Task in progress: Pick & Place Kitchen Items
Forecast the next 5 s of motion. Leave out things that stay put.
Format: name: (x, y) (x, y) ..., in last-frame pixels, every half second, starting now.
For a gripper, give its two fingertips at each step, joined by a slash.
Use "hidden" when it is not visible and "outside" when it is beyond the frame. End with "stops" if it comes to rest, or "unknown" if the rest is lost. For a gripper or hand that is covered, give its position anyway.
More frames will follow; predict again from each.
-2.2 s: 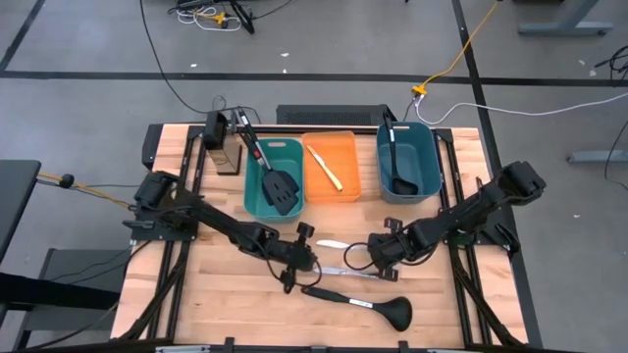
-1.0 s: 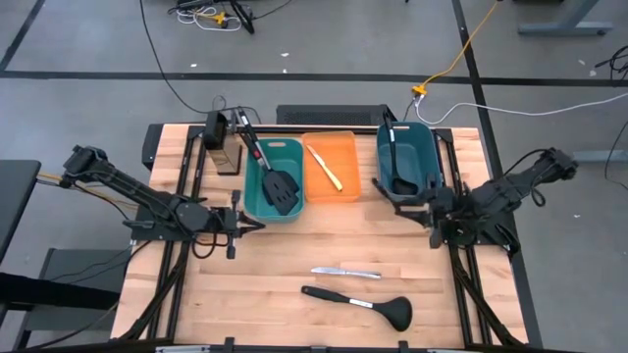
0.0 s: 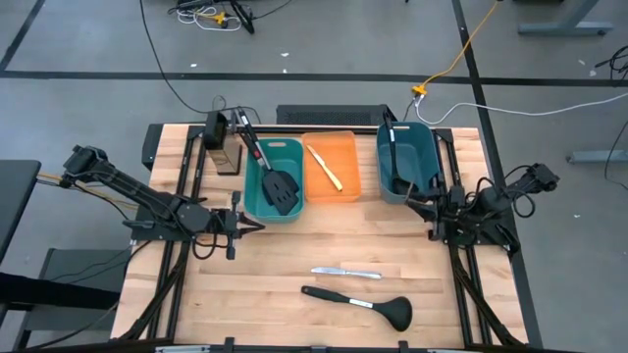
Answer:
silver table knife: (408, 195) (397, 169) (339, 141) (326, 147) (328, 161) (330, 167) stops
robot's right gripper: (406, 201)/(406, 195) (396, 182)/(397, 177) (349, 161)/(352, 158) (340, 170)/(344, 168) (340, 179)/(343, 177) (341, 184)/(344, 181) (336, 183)/(344, 178) (335, 162)/(343, 154) (357, 164)/(357, 163) (379, 203)/(379, 202) (389, 204)/(389, 203)

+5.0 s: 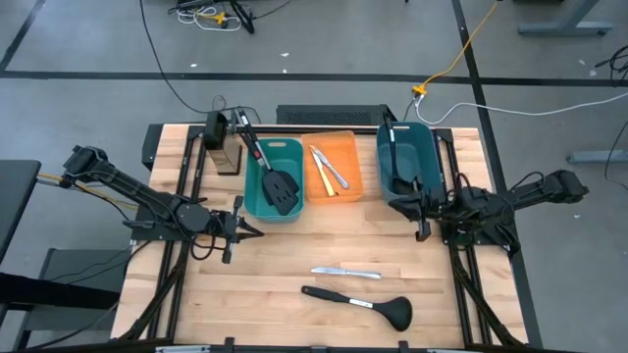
black ladle with thick handle: (361, 304) (361, 304) (361, 304) (361, 304) (361, 304) (364, 301) (360, 297) (353, 284) (378, 246) (405, 206) (417, 189)
robot's right gripper: (389, 204)/(389, 203) (367, 251)/(367, 248) (367, 313)/(368, 295) (373, 315)/(378, 299) (376, 315)/(379, 302) (378, 309)/(380, 301) (374, 306)/(375, 301) (351, 295)/(350, 288) (375, 258)/(374, 251) (406, 214)/(405, 208) (409, 207)/(408, 202)

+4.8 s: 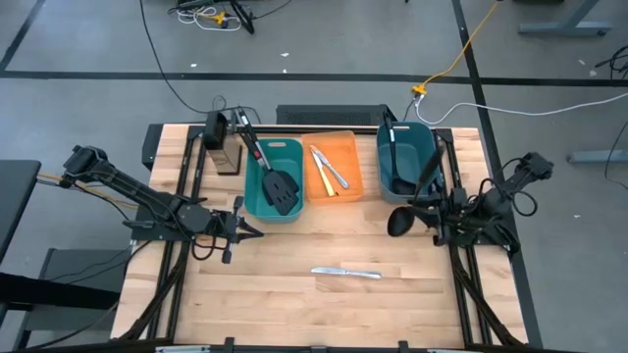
black ladle with thick handle: (415, 195) (421, 180) (418, 162) (414, 145) (404, 137) (399, 136) (402, 143) (404, 147) (401, 149) stops
robot's right gripper: (408, 207)/(407, 202) (413, 194)/(413, 189) (430, 155)/(433, 150) (401, 161)/(404, 157) (397, 140)/(401, 137) (395, 149)/(399, 147) (397, 156)/(401, 155) (399, 160)/(403, 159) (389, 151)/(394, 150) (392, 182)/(396, 174) (408, 201)/(412, 188)

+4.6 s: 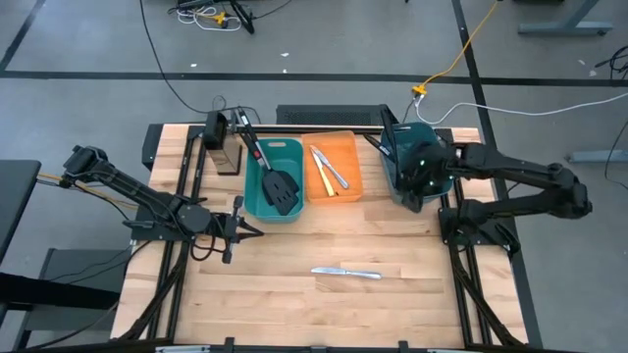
black ladle with thick handle: (397, 152) (400, 154) (403, 157) (405, 159) (409, 153) (412, 148) stops
slim black ladle: (400, 165) (402, 165) (404, 166) (406, 167) (407, 161) (407, 155) stops
robot's right gripper: (396, 192)/(399, 183) (409, 204)/(413, 192) (412, 209)/(416, 199) (406, 210)/(407, 208) (407, 206)/(408, 204) (404, 194)/(405, 193) (402, 196)/(403, 195) (401, 198)/(405, 192) (399, 203)/(405, 195) (399, 199)/(406, 187) (379, 182)/(387, 169)

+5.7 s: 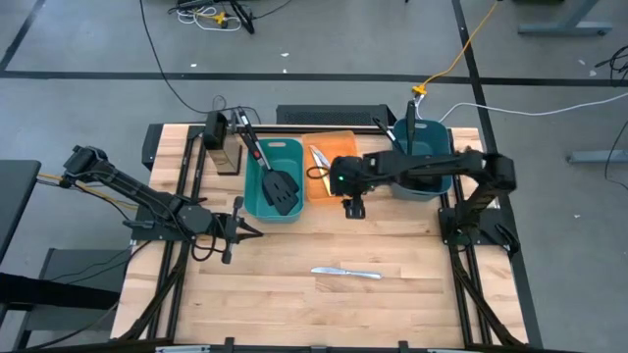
robot's right gripper: (342, 202)/(342, 186) (344, 200)/(344, 187) (344, 199)/(344, 191) (345, 202)/(345, 198) (349, 203)/(349, 201) (351, 205)/(352, 203) (352, 207)/(353, 205) (353, 210)/(354, 206) (348, 201)/(351, 191) (337, 230)/(338, 224) (342, 247)/(343, 246)

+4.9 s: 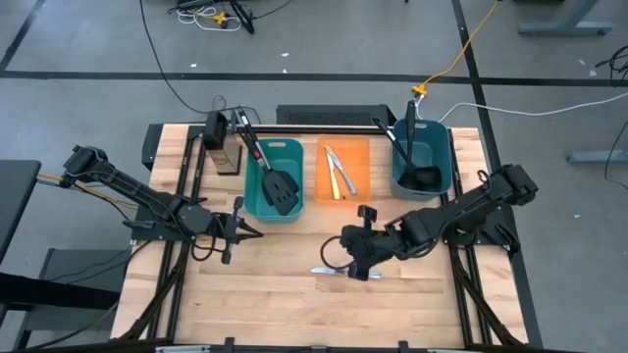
silver table knife: (346, 273) (346, 273) (346, 273) (345, 275) (336, 275) stops
robot's left gripper: (263, 235)/(263, 236) (263, 238)/(263, 238) (261, 246)/(261, 246) (261, 252)/(261, 253) (282, 274)/(281, 274) (300, 282)/(300, 283) (302, 277)/(302, 277) (301, 276)/(301, 276) stops
robot's right gripper: (341, 243)/(341, 242) (360, 274)/(360, 271) (361, 281)/(364, 268) (360, 279)/(360, 274) (352, 282)/(352, 280) (351, 284)/(351, 282) (351, 284)/(351, 281) (350, 283)/(350, 281) (350, 283)/(350, 281) (351, 284)/(351, 279) (361, 290)/(362, 279)

